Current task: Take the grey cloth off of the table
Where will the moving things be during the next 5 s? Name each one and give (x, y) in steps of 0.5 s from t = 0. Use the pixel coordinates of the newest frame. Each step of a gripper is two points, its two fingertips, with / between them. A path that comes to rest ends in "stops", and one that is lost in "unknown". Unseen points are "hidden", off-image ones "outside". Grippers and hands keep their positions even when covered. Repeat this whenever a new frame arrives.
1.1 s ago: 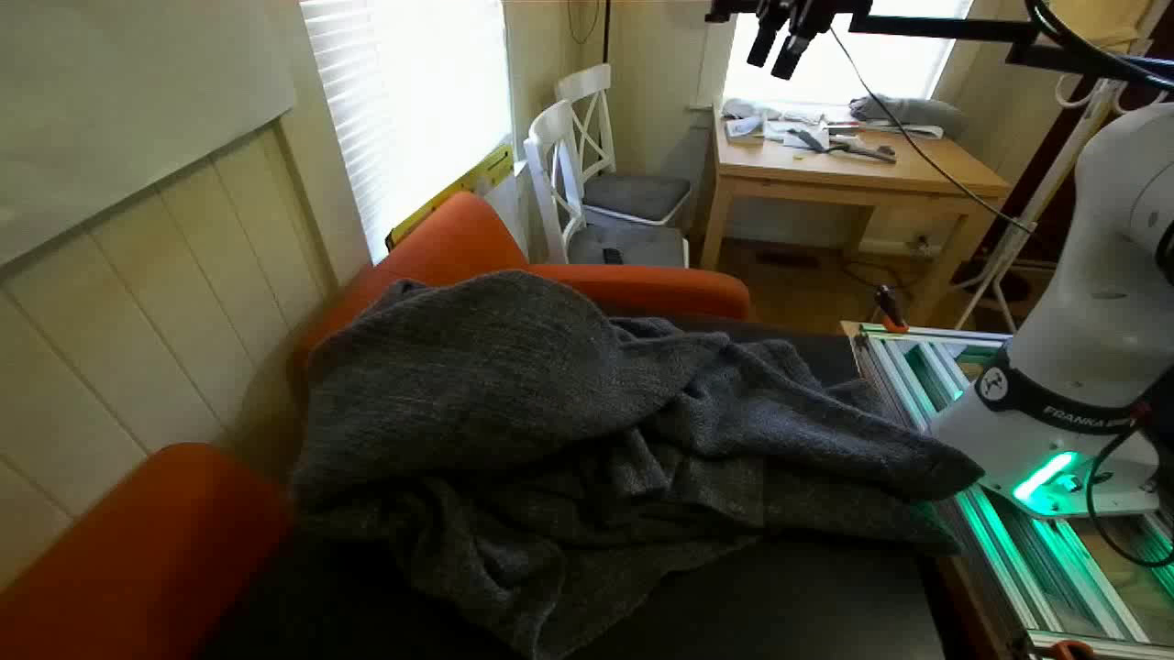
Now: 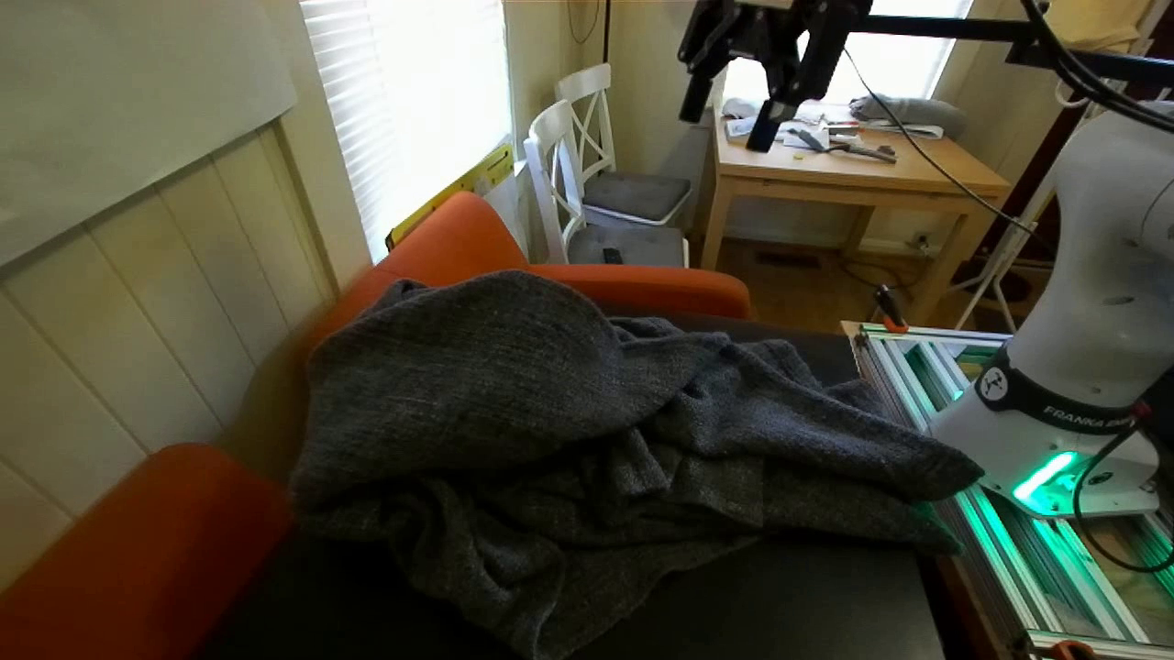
grey cloth: (580, 442) (580, 442) (580, 442) (579, 444) (575, 451) (543, 429) (491, 389) (430, 296) (416, 288) (421, 277) (427, 265)
gripper: (686, 123)/(748, 151) (566, 197)/(619, 244) (552, 204)/(603, 253) (486, 295)/(535, 354) (462, 356)/(486, 385) (444, 375)/(450, 383) (345, 174)/(344, 179) (311, 2)/(306, 4) outside/(299, 2) outside outside

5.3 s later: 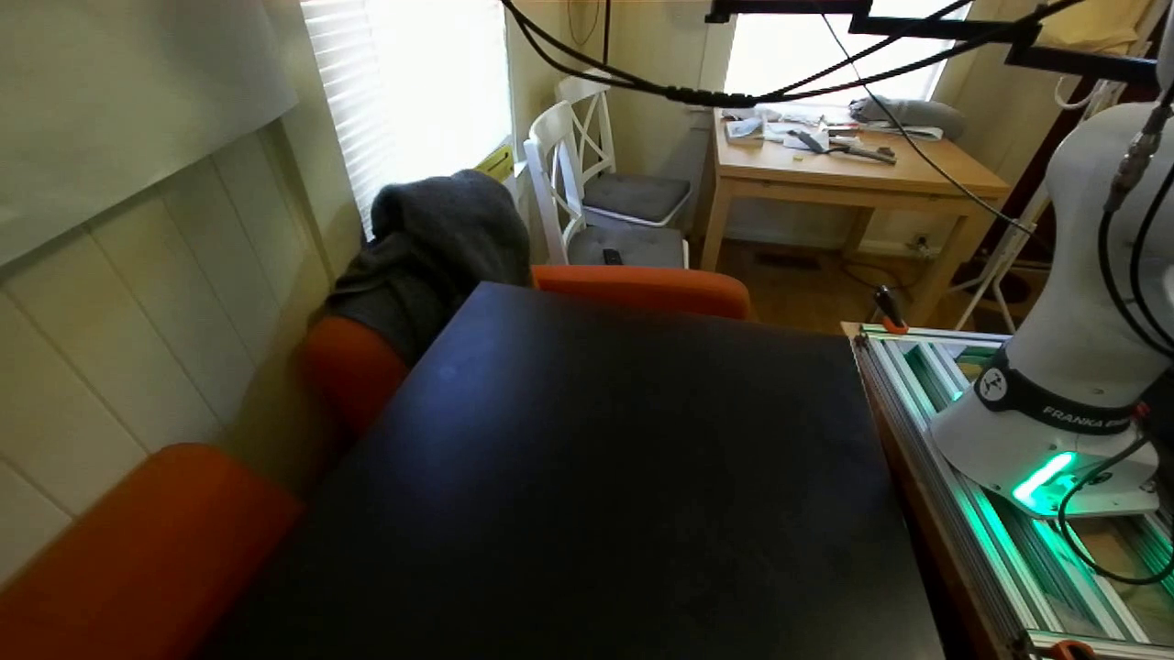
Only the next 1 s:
gripper: outside outside (473, 6)/(450, 17)

